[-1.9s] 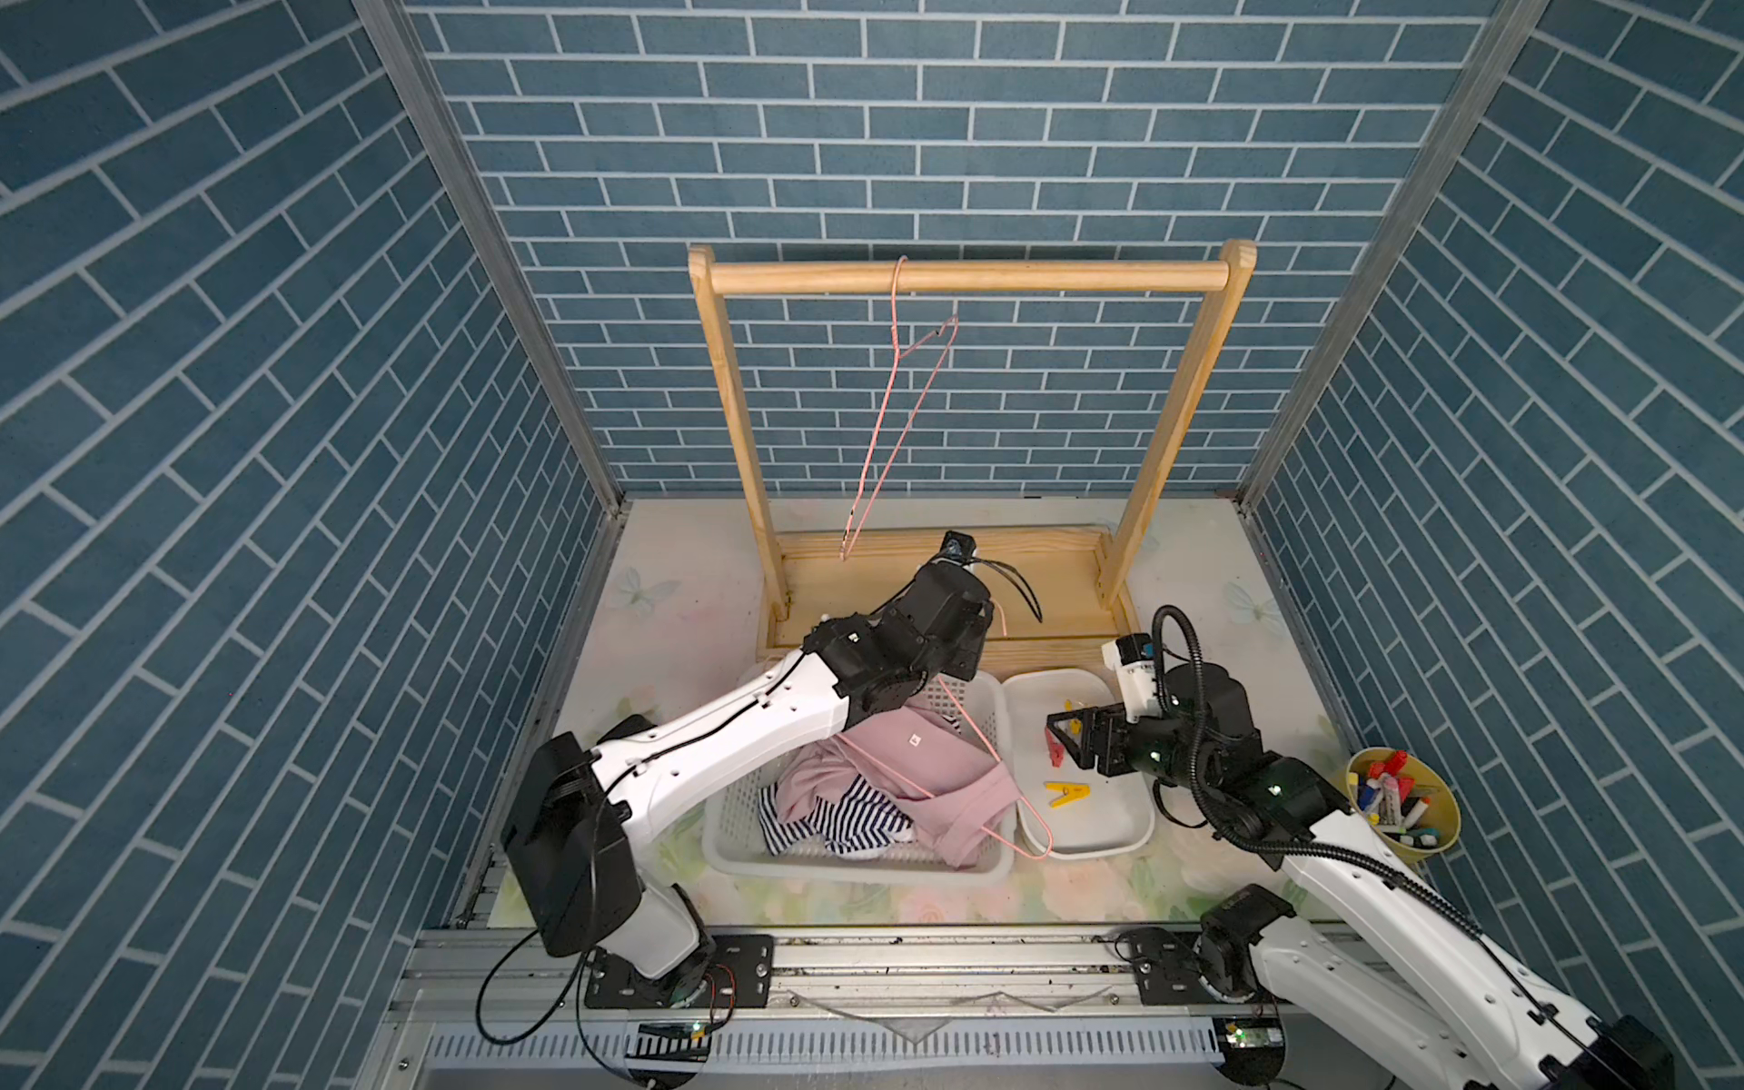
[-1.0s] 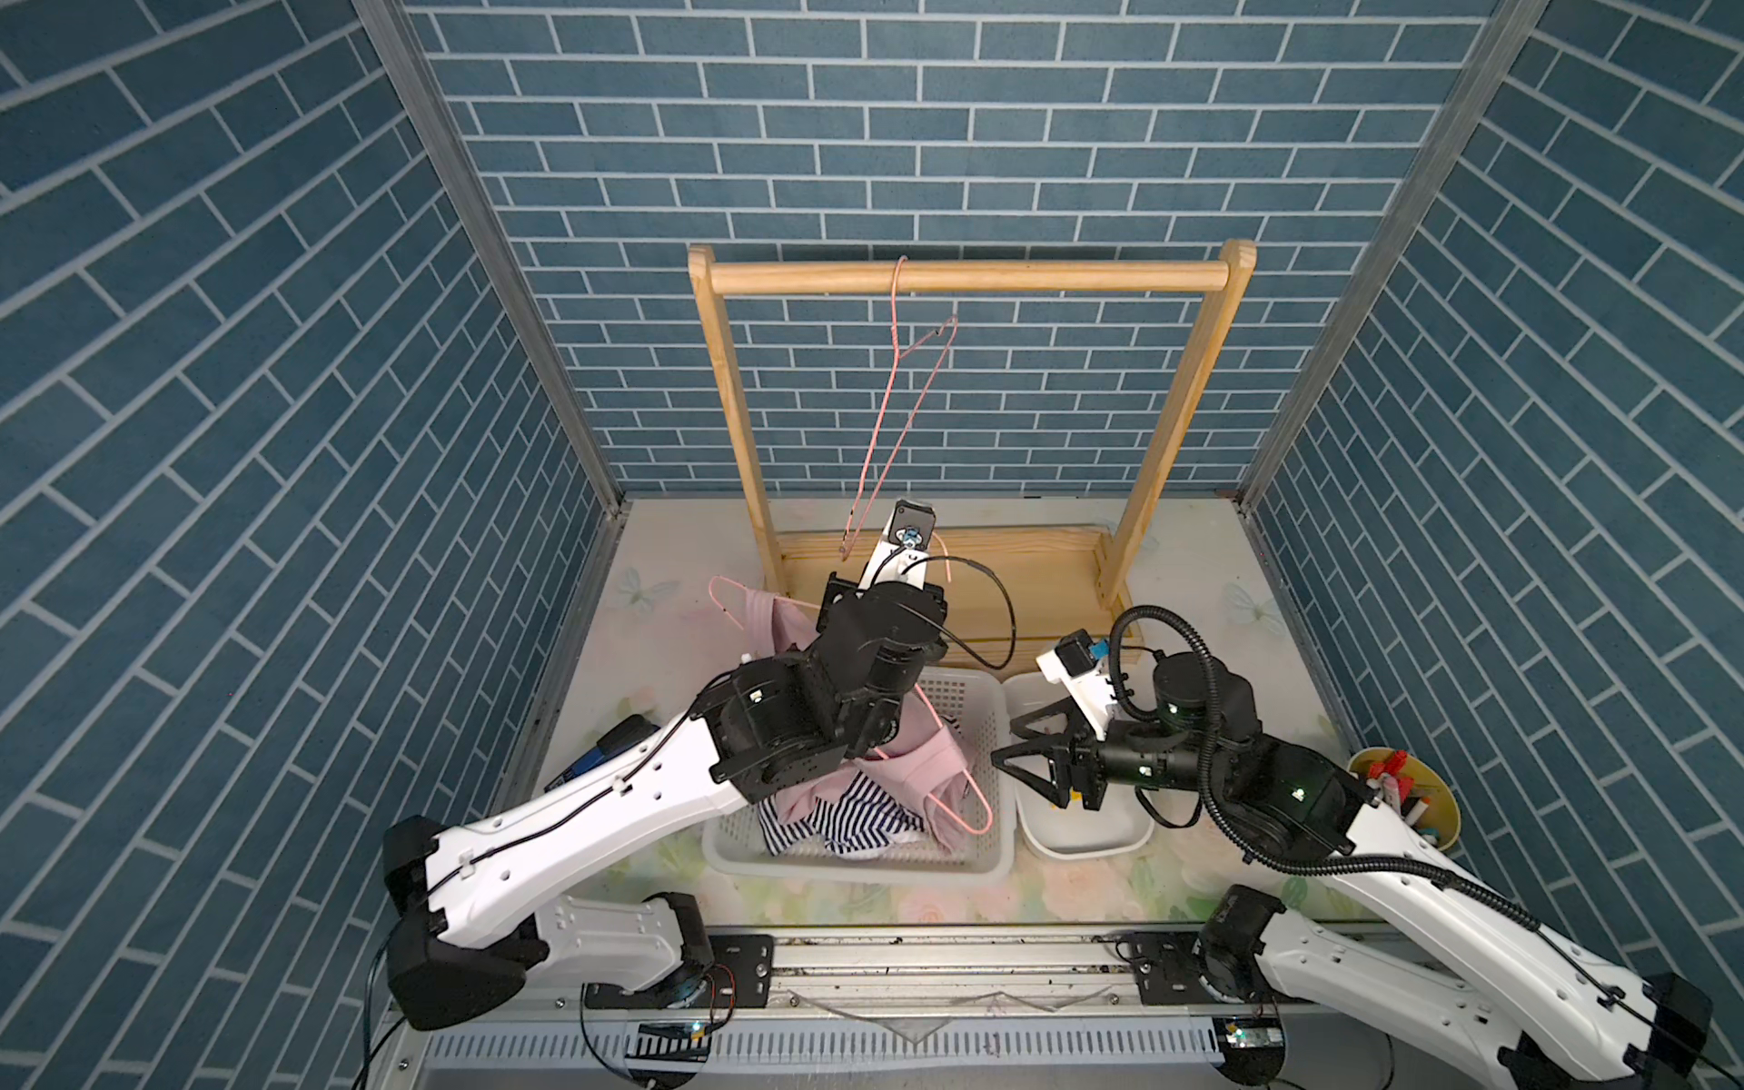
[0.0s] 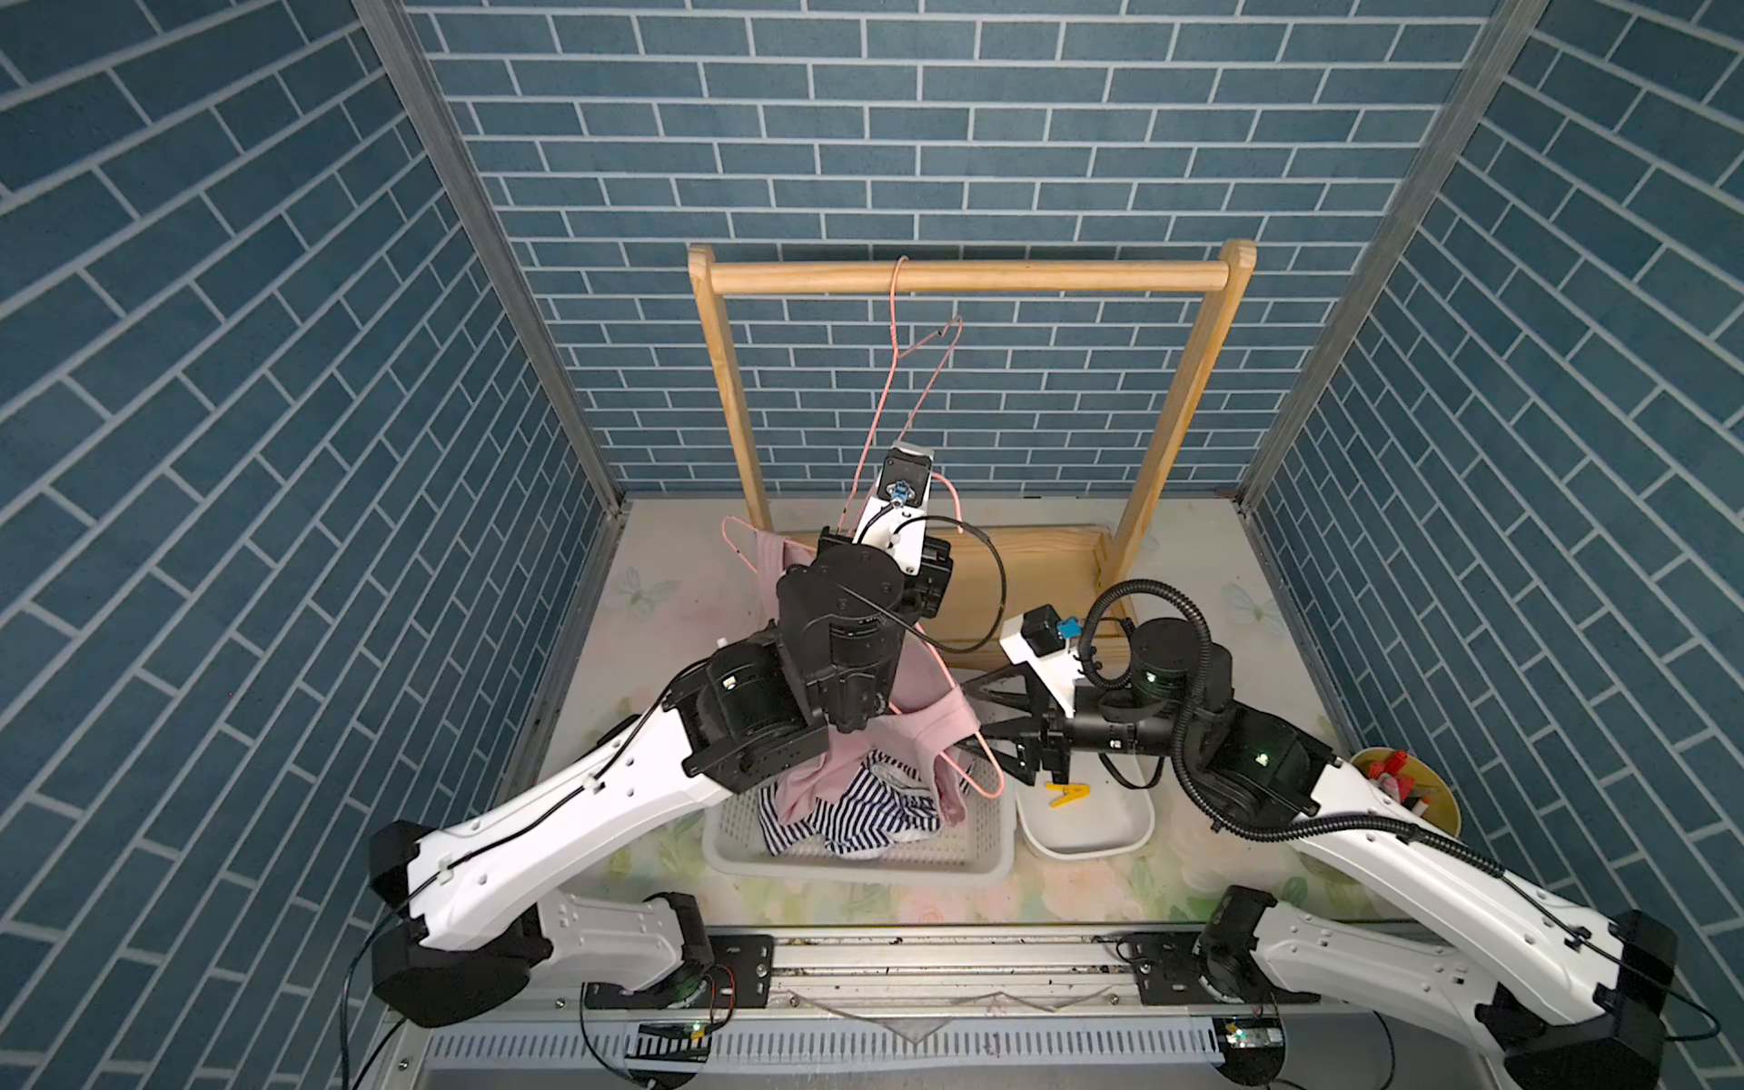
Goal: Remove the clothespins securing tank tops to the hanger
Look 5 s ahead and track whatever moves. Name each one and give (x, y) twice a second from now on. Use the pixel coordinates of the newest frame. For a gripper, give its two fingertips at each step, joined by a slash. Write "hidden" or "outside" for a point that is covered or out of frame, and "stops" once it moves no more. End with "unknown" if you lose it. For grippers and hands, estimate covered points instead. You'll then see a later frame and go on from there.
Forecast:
pink wire hanger: (877, 621) (866, 613) (840, 593) (834, 570) (850, 585) (874, 621) (899, 662) (910, 669) (911, 669) (912, 653) (907, 609)
pink tank top: (861, 698) (860, 692) (869, 693) (876, 707) (852, 715) (850, 726) (853, 738) stops
robot's left gripper: (902, 493)/(907, 494) (883, 484)/(888, 485) (853, 467)/(858, 467) (839, 436)/(845, 437) (839, 446)/(845, 446) (867, 495)/(872, 497) (904, 523)/(909, 524) (934, 530)/(940, 532) (932, 526)/(938, 528) (930, 523)/(936, 525) (931, 481)/(938, 483)
robot's right gripper: (953, 738)/(965, 691) (962, 693)/(963, 691) (1009, 693)/(1010, 691) (1001, 698)/(1003, 696) (989, 735)/(1009, 712) (963, 716)/(984, 680) (905, 702)/(920, 664) (853, 650)/(862, 609) (822, 586)/(823, 582) (791, 559)/(792, 557) (836, 660)/(836, 659)

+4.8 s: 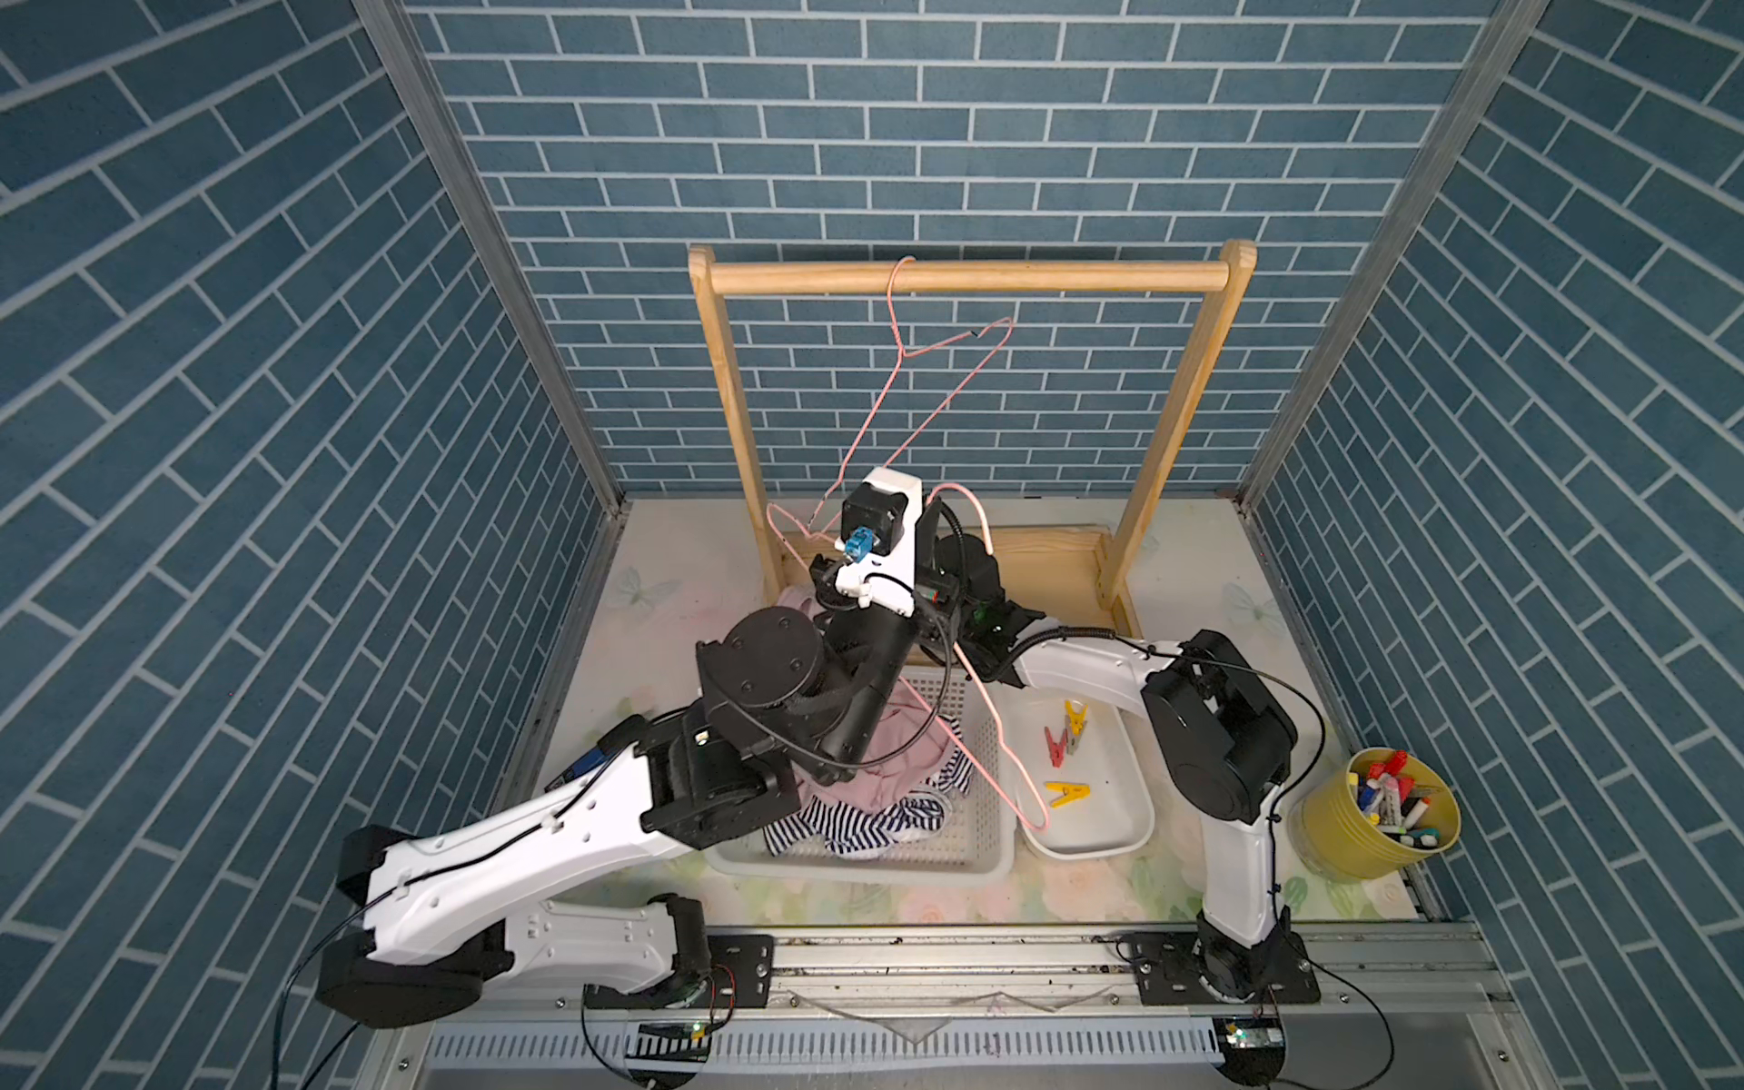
pink wire hanger: (918, 632) (863, 572) (804, 530) (803, 527) (802, 536) (810, 544) (844, 549) (893, 581) (918, 583) (910, 583) (902, 580)
robot's left gripper: (933, 500)/(939, 502) (866, 448)/(872, 450) (803, 388)/(809, 388) (796, 393)/(802, 393) (805, 409)/(811, 409) (802, 413)/(807, 413) (755, 436)/(858, 459) (775, 504)/(848, 574) (825, 559)/(850, 619) (842, 589)/(845, 597) (836, 598)/(838, 602)
robot's right gripper: (813, 621)/(813, 620) (856, 706)/(857, 704) (909, 762)/(912, 758) (966, 739)/(993, 701) (957, 686)/(977, 640) (950, 634)/(953, 621) (997, 616)/(998, 613) (1053, 640)/(1052, 637) (1078, 641)/(1077, 638) (1081, 631)/(1081, 628) (1084, 629)/(1087, 598)

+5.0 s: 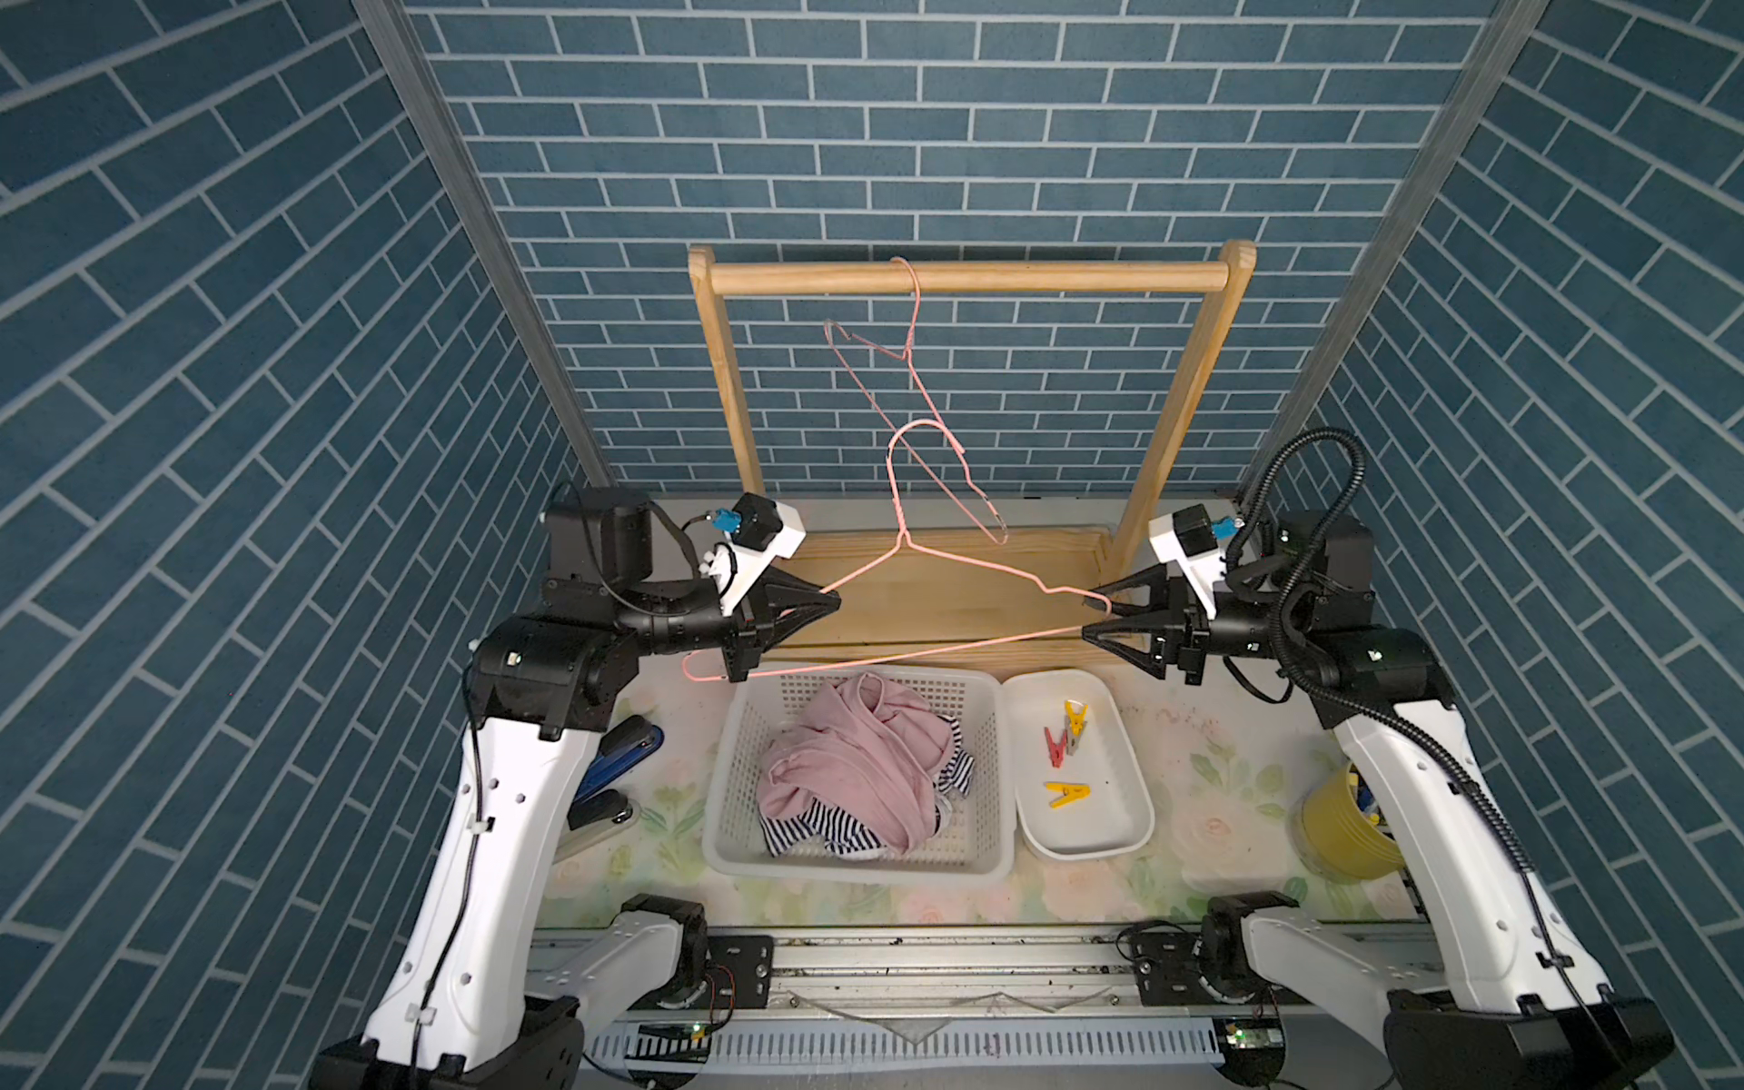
pink wire hanger: (902, 580) (816, 505) (699, 463) (686, 457) (718, 441) (751, 424) (777, 407) (793, 400) (798, 406) stops
robot's left gripper: (836, 598)/(838, 602) (785, 556)/(789, 560) (658, 522)/(663, 523) (651, 510)/(656, 510) (705, 475)/(711, 476) (731, 449)/(736, 450) (756, 422)/(761, 422) (774, 406)/(779, 407) (781, 420)/(786, 421) (785, 444)/(790, 444) (726, 451)/(816, 459)
robot's right gripper: (1084, 629)/(1086, 598) (1108, 607)/(1142, 565) (1110, 595)/(1149, 554) stops

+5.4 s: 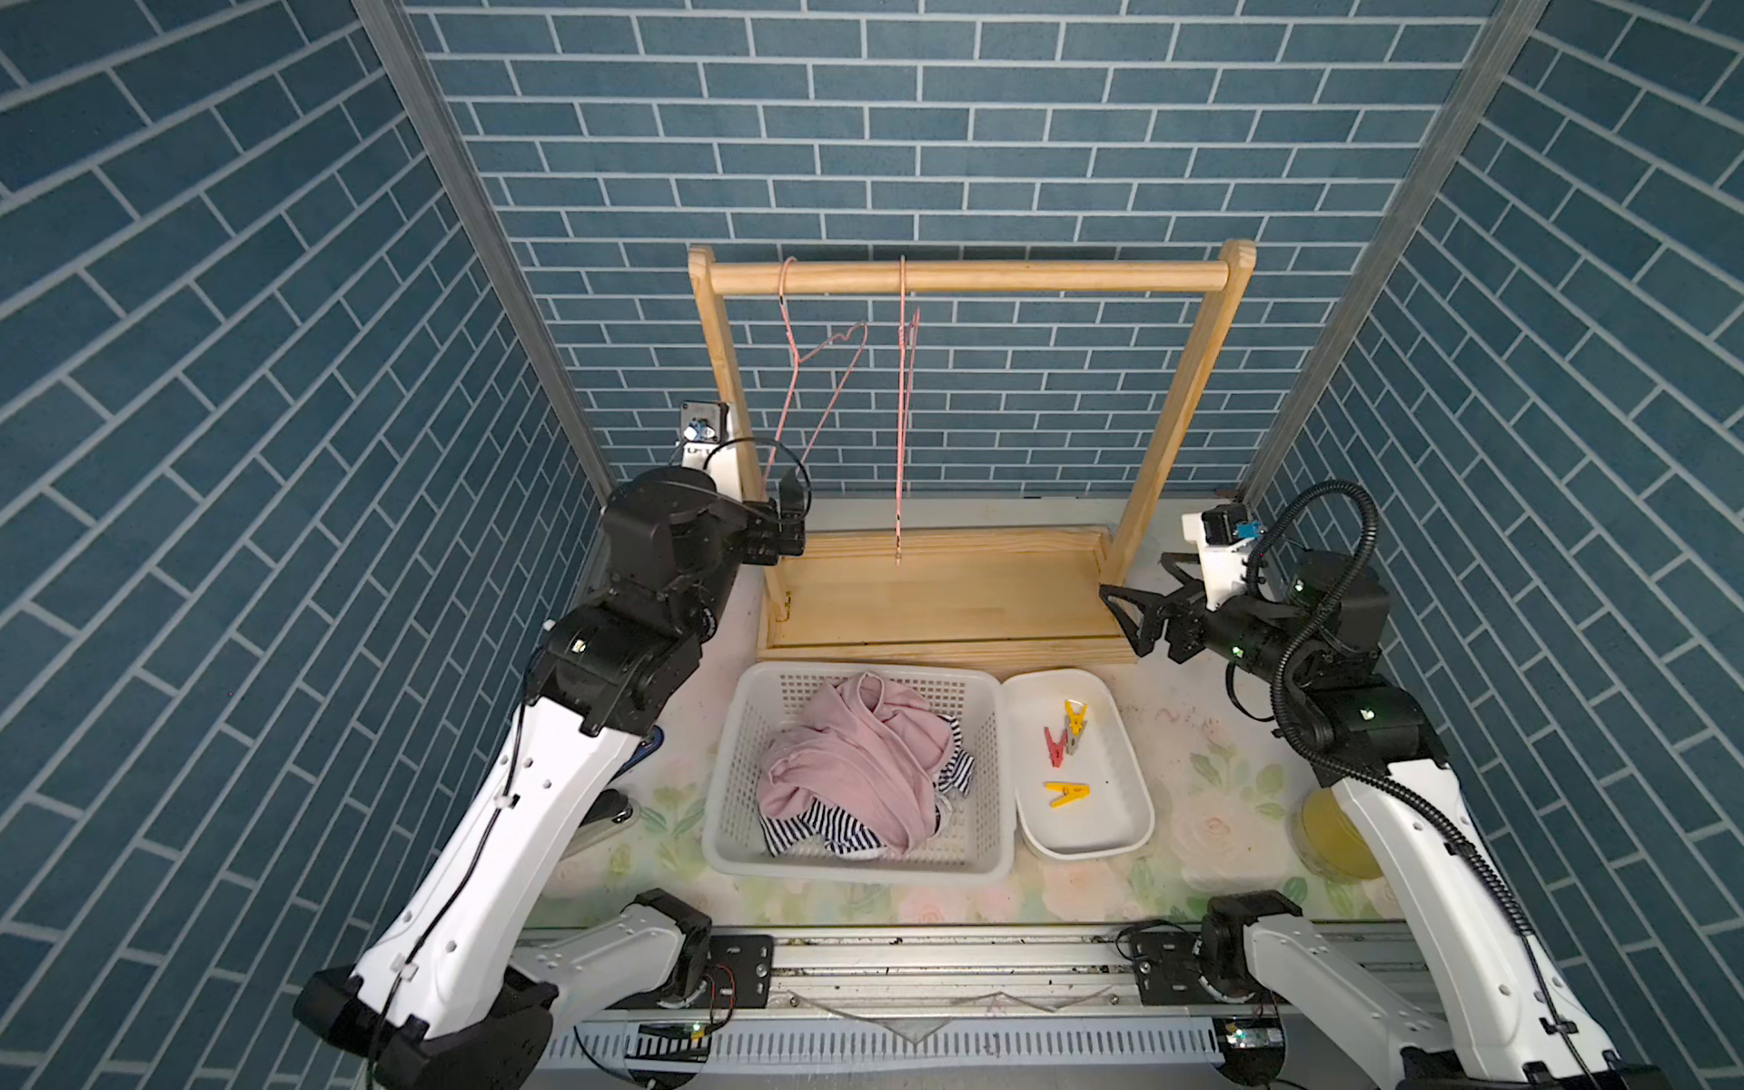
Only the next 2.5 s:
robot's left gripper: (695, 466)/(791, 474) (631, 532)/(733, 530) (631, 602)/(724, 593) (631, 645)/(712, 632) (654, 642)/(726, 630) (663, 621)/(732, 613)
robot's right gripper: (1103, 589)/(1160, 559) (1106, 610)/(1169, 595) (1126, 631)/(1195, 628) (1154, 657)/(1228, 665) (1166, 662)/(1237, 672) (1161, 649)/(1229, 658)

